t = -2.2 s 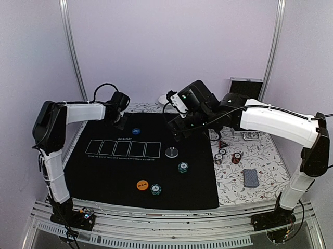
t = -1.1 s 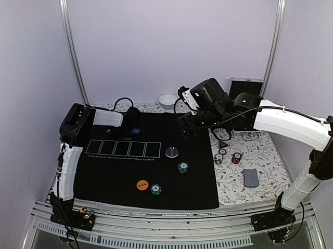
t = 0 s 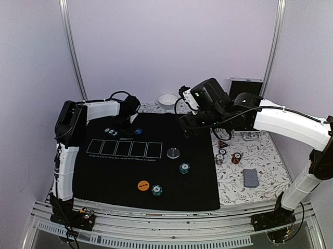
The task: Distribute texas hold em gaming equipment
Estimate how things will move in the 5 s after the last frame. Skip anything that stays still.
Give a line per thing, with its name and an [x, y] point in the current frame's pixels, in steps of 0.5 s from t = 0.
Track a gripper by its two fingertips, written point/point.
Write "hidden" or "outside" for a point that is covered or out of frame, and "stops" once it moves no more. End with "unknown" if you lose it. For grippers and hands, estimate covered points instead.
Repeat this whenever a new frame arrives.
white and blue chip stack: [219, 157] [219, 157] [219, 157] [219, 157] [219, 157] [216, 154] [202, 141] [194, 157] [190, 155] stops
robot's left gripper: [117, 128]/[128, 136] [101, 115]/[115, 118] [106, 106]/[122, 107] [106, 112]/[122, 113] stops
robot's right gripper: [180, 125]/[201, 112] [203, 115]/[224, 111] [225, 131]/[241, 131] [213, 156]/[229, 153] [215, 161]/[224, 159] [217, 156]/[225, 155] [197, 143]/[204, 140] [191, 160]/[198, 157] [188, 157]/[195, 154] [186, 157]/[199, 151] [189, 130]/[208, 124]

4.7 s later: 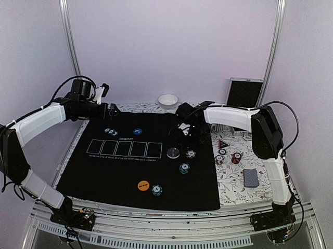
white and blue chip stack: [219, 159] [219, 159] [219, 159] [219, 159] [215, 159] [181, 176] [172, 193] stops
robot's right gripper: [182, 153]/[198, 145] [202, 145]/[221, 139] [210, 158]/[225, 155] [215, 161]/[224, 159] [216, 157]/[223, 155] [176, 178]/[183, 173] [170, 195]/[176, 189] [169, 196]/[181, 184] [180, 162]/[199, 150] [213, 155]/[228, 151] [215, 161]/[224, 158]

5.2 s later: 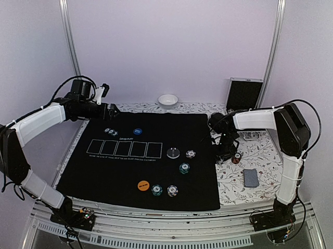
white and blue chip stack: [219, 161] [219, 161] [211, 158] [184, 147] hidden hidden hidden hidden [134, 122] [127, 127] [123, 129]
robot's left gripper: [105, 112]/[120, 114] [104, 112]/[120, 114] [105, 112]/[120, 114] [137, 124]/[146, 124] [157, 141]/[163, 139] [160, 146]/[165, 145] [163, 147]/[164, 147] [163, 146]/[164, 146] [138, 127]/[139, 127] [122, 123]/[123, 124] [123, 127]/[124, 128]
robot's right gripper: [216, 162]/[225, 160] [217, 162]/[224, 160] [217, 157]/[224, 155] [181, 146]/[188, 142] [162, 149]/[168, 143] [162, 150]/[168, 144] [163, 150]/[169, 144] [162, 150]/[172, 142] [165, 146]/[184, 132] [180, 137]/[200, 125] [181, 138]/[201, 126]

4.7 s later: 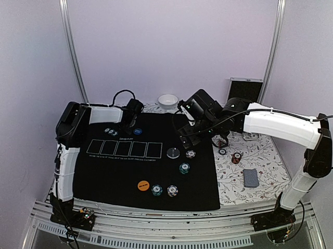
red and black chip stack: [237, 157] [237, 157] [237, 157] [237, 157] [237, 157] [237, 157] [237, 158] [239, 164] stops
red and black poker chip: [237, 156] [237, 156] [237, 156] [237, 156] [237, 156] [237, 156] [238, 159] [240, 170] stops
red and black poker chip: [237, 156] [237, 156] [237, 156] [237, 156] [237, 156] [237, 156] [238, 160] [239, 177] stops
robot's left gripper: [122, 126]/[122, 126] [123, 129]/[127, 132] [126, 129]/[131, 133] [118, 104]/[136, 110] [119, 115]/[135, 119] [116, 115]/[132, 117] stops
robot's right gripper: [181, 138]/[201, 126] [181, 138]/[201, 126] [186, 135]/[206, 124] [231, 141]/[249, 141] [232, 153]/[246, 154] [232, 158]/[242, 158] [233, 158]/[242, 158] [234, 157]/[242, 157] [232, 157]/[247, 157] [232, 161]/[242, 160] [234, 159]/[241, 158]

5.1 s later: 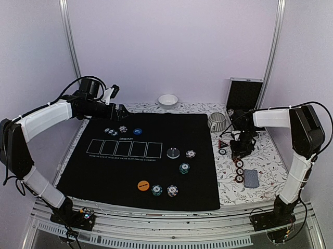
red and black chip stack: [236, 157] [217, 154] [204, 162] [200, 167] stops
red and black chip stack: [236, 160] [236, 160] [236, 160] [236, 160] [236, 160] [236, 160] [236, 160] [234, 158] [218, 153] [199, 163] [170, 189]
robot's right gripper: [234, 158]/[240, 157] [225, 147]/[232, 146] [198, 167]/[204, 164] [193, 169]/[206, 162] [227, 158]/[245, 155] [232, 160]/[246, 158] [232, 158]/[242, 157] [234, 160]/[240, 159] [230, 147]/[237, 146] [183, 166]/[189, 161] [171, 195]/[176, 189]

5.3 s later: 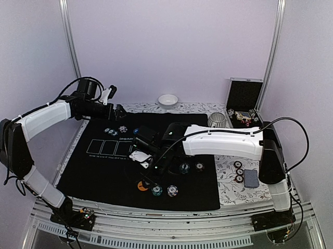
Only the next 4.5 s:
red and black chip stack: [146, 184] [140, 197] stops
red and black chip stack: [238, 164] hidden hidden hidden [238, 164] [238, 164] [238, 164] [238, 164] [229, 154] hidden
robot's left gripper: [113, 115]/[128, 116] [113, 115]/[127, 116] [113, 115]/[127, 115] [113, 115]/[127, 115] [113, 115]/[127, 115] [113, 115]/[127, 115] [112, 115]/[127, 115] [112, 115]/[127, 115] [112, 115]/[126, 115] [132, 117]/[142, 118]
robot's right gripper: [145, 187]/[150, 180] [133, 197]/[138, 191] [139, 198]/[144, 191] [137, 202]/[146, 190] [167, 143]/[181, 134] [229, 159]/[247, 157] [233, 163]/[246, 162] [234, 165]/[242, 164] [233, 159]/[241, 157] [182, 147]/[189, 141]

